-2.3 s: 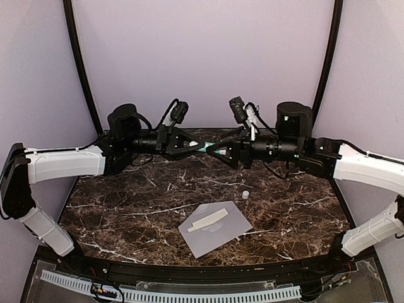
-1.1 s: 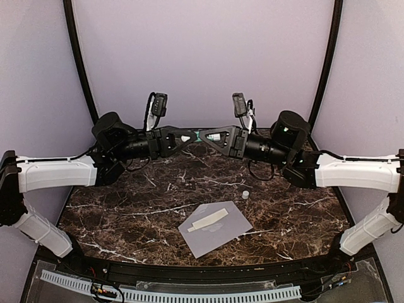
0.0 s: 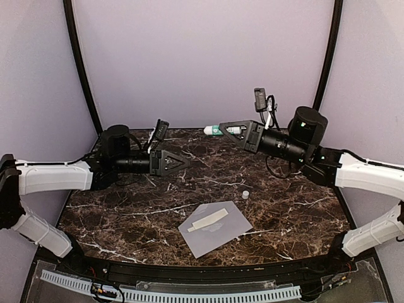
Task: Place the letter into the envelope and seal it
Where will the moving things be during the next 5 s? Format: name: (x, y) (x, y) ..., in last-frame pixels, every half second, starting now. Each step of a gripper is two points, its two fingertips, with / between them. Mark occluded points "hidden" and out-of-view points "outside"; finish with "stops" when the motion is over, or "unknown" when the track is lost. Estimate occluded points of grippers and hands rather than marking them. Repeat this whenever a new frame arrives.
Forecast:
green and white glue stick: (223, 130) (226, 143) (227, 148) (228, 150) (229, 150) (226, 165) (211, 186) (206, 190) (206, 193) (204, 195) (202, 198)
grey envelope: (215, 227) (215, 227) (215, 227) (215, 227) (215, 228) (204, 206) (196, 199) (196, 200) (196, 202) (194, 203) (192, 205)
cream folded letter: (209, 220) (209, 220) (210, 220) (210, 220) (211, 220) (198, 200) (190, 192) (189, 194) (189, 197) (188, 198) (186, 200)
robot's left gripper: (187, 164)/(190, 164) (190, 206)/(196, 206) (194, 209)/(200, 209) (198, 205)/(204, 205) (204, 209)/(207, 209) (194, 190)/(194, 190) (185, 180)/(185, 180) (185, 184)/(185, 184) (185, 185)/(185, 185) stops
robot's right gripper: (220, 127)/(222, 127) (224, 142)/(226, 142) (224, 144)/(227, 144) (226, 146)/(228, 146) (226, 146)/(228, 146) (224, 160)/(227, 160) (204, 184)/(208, 182) (201, 191)/(205, 189) (200, 193)/(204, 190) (198, 197)/(202, 194) (196, 200)/(199, 197)

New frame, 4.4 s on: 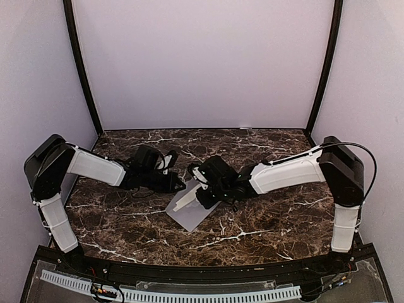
green and white glue stick: (205, 195) (203, 198) (197, 201) (196, 201) (199, 198) (204, 192) (205, 193) (204, 194) (203, 195) (206, 194) (202, 199)
robot's right gripper: (198, 196)/(202, 194) (196, 200)/(200, 197) (190, 203)/(194, 199) (190, 203)/(193, 200) (194, 199)/(198, 196) (200, 194)/(203, 191) (198, 196)/(202, 193) (191, 205)/(194, 202) (195, 202)/(198, 199) (204, 194)/(208, 192) (197, 203)/(201, 200)

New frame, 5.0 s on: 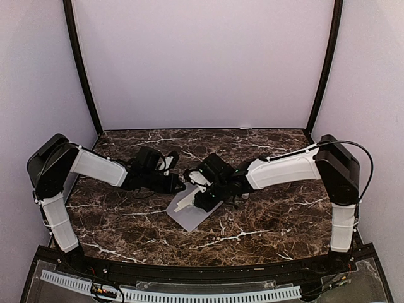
green and white glue stick: (201, 199) (200, 202) (210, 191) (208, 194) (201, 202) (211, 191) (205, 199) (205, 198) (209, 194) (203, 200) (205, 198)
robot's right gripper: (196, 205)/(200, 202) (197, 207)/(200, 204) (207, 197)/(210, 194) (204, 200)/(207, 198) (198, 209)/(201, 206) (208, 196)/(212, 194) (201, 206)/(205, 204) (202, 206)/(205, 204) (207, 199)/(211, 196) (199, 209)/(203, 207) (205, 203)/(209, 200)

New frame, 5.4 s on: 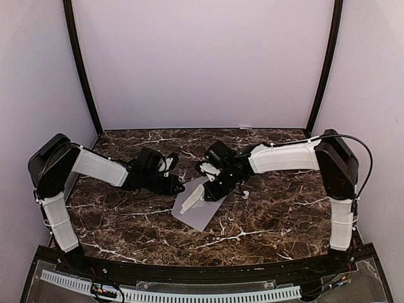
green and white glue stick: (210, 192) (204, 200) (202, 204) (204, 200) (210, 192) (219, 187) (237, 181) hidden hidden (235, 197) (234, 197)
cream folded letter: (193, 199) (190, 204) (190, 204) (191, 202) (193, 198) (193, 198) (190, 197) (188, 196) (188, 196) (188, 196) (184, 197)
robot's right gripper: (208, 199)/(212, 197) (202, 209)/(206, 206) (199, 212)/(203, 210) (203, 206)/(207, 204) (208, 199)/(212, 197) (217, 192)/(221, 191) (236, 186)/(241, 186) (236, 187)/(241, 187) (235, 189)/(240, 189) (232, 189)/(241, 189) (223, 175)/(241, 176)

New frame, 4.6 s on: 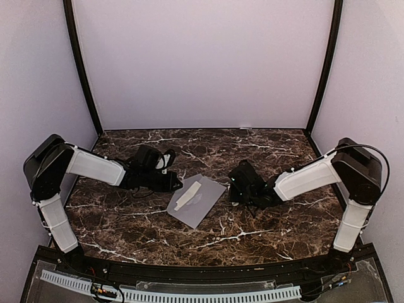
grey envelope: (196, 201) (191, 202) (187, 204) (191, 205) (194, 206) (197, 208) (198, 208) (200, 208) (201, 208) (204, 208) (208, 208)
cream folded letter: (188, 196) (182, 198) (180, 201) (184, 202) (186, 203) (188, 205) hidden hidden hidden hidden hidden
robot's left gripper: (182, 186)/(182, 186) (177, 186)/(177, 186) (172, 192)/(179, 190) (177, 194)/(184, 192) (179, 196)/(186, 194) (185, 199)/(193, 198) (189, 202)/(197, 200) (191, 202)/(199, 200) (192, 202)/(200, 200) (192, 204)/(198, 202) (192, 206)/(197, 205)
robot's right gripper: (231, 189)/(241, 190) (215, 173)/(232, 175) (193, 196)/(208, 198) (197, 198)/(212, 201) (204, 202)/(219, 205) (202, 201)/(216, 205) (202, 201)/(216, 205) (203, 199)/(218, 204) (211, 200)/(222, 204) (208, 193)/(210, 194) (205, 193)/(206, 194)

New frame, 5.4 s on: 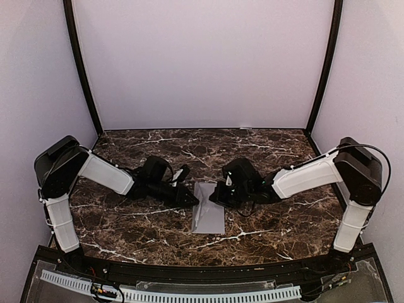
robot's left gripper: (195, 204)/(198, 203) (199, 209)/(201, 208) (201, 210)/(202, 209) (205, 206)/(207, 205) (205, 206)/(207, 205) (205, 206)/(207, 205) (205, 205)/(207, 205) (205, 203)/(207, 202) (204, 193)/(206, 193) stops
robot's right gripper: (211, 197)/(212, 198) (215, 206)/(216, 206) (215, 208)/(215, 208) (215, 208)/(215, 208) (217, 199)/(221, 201) (216, 201)/(216, 201) (209, 205)/(210, 205) (209, 206)/(210, 206) (210, 207)/(210, 207) (211, 212)/(211, 212) (209, 215)/(209, 215)

